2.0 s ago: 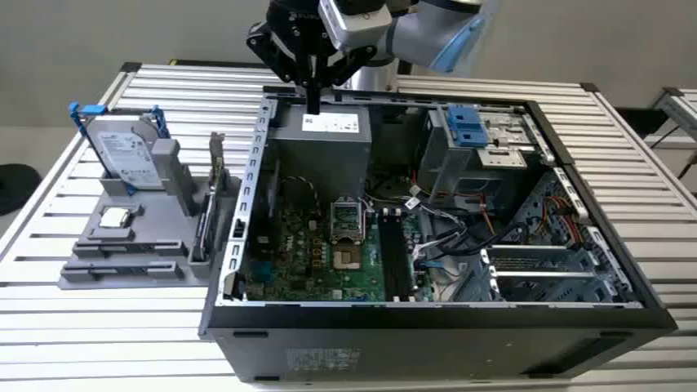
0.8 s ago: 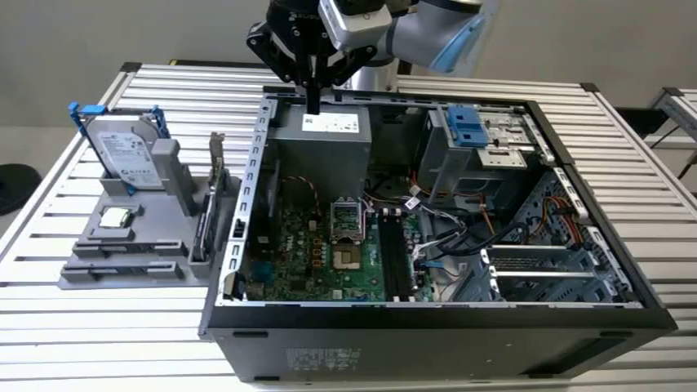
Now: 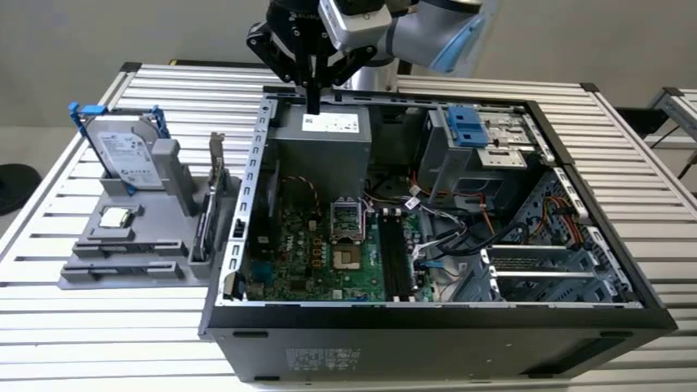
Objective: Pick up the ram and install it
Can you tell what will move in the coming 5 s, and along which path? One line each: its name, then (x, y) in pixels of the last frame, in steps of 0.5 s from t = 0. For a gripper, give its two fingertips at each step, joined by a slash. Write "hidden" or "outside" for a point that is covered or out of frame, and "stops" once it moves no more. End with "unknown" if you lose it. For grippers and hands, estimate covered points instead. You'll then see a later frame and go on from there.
gripper: (315, 109)/(315, 109) (311, 109)/(311, 109) (303, 108)/(303, 108) (296, 108)/(296, 108) (287, 108)/(287, 108) (276, 108)/(276, 108) (267, 107)/(267, 107) (260, 107)/(260, 107) (253, 107)/(253, 107) (246, 107)/(246, 107) (240, 107)/(240, 107)

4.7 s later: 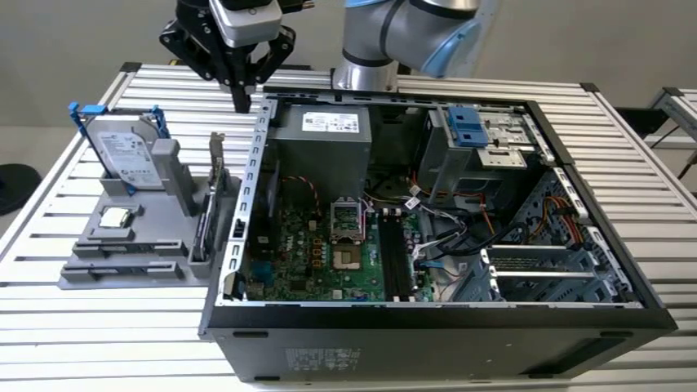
gripper: (244, 107)/(244, 107) (238, 107)/(238, 107) (233, 106)/(233, 106) (228, 106)/(228, 106) (223, 106)/(223, 106) (218, 106)/(218, 106) (212, 106)/(212, 106) (207, 106)/(207, 106) (202, 106)/(202, 106) (196, 105)/(196, 105) (191, 105)/(191, 105)

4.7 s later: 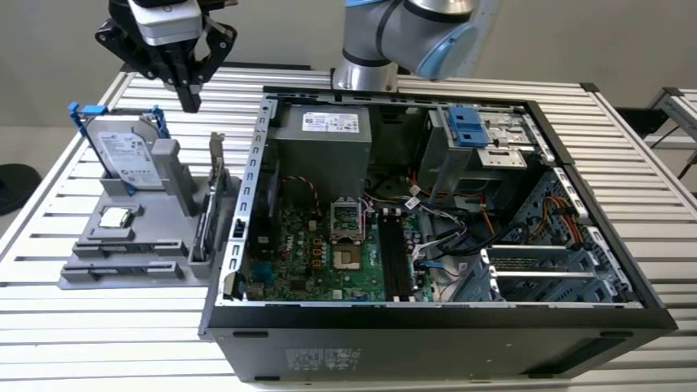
gripper: (194, 105)/(194, 105) (188, 105)/(188, 105) (183, 105)/(183, 105) (178, 105)/(178, 105) (173, 105)/(173, 105) (168, 105)/(168, 105) (162, 105)/(162, 105) (156, 105)/(156, 105) (151, 105)/(151, 105) (145, 105)/(145, 105) (138, 105)/(138, 105)

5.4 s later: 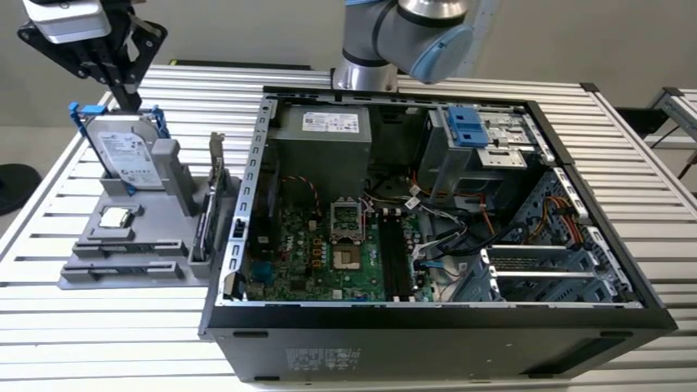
gripper: (133, 104)/(133, 104) (125, 104)/(125, 104) (117, 104)/(117, 104) (111, 104)/(111, 104) (105, 104)/(105, 104) (101, 104)/(101, 104) (97, 104)/(97, 104) (94, 104)/(94, 104) stops

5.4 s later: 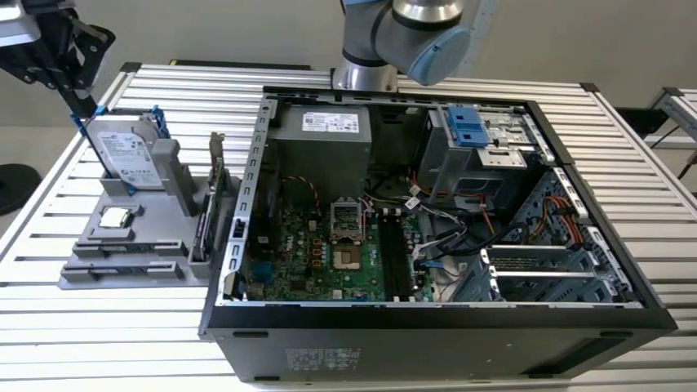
gripper: (87, 110)/(87, 110) (85, 114)/(85, 114) (82, 117)/(82, 117) (80, 121)/(80, 121) (77, 125)/(77, 125) (74, 129)/(74, 129) (71, 134)/(71, 134) (68, 139)/(68, 139) (65, 143)/(65, 143) (62, 148)/(62, 148) (59, 152)/(59, 152)

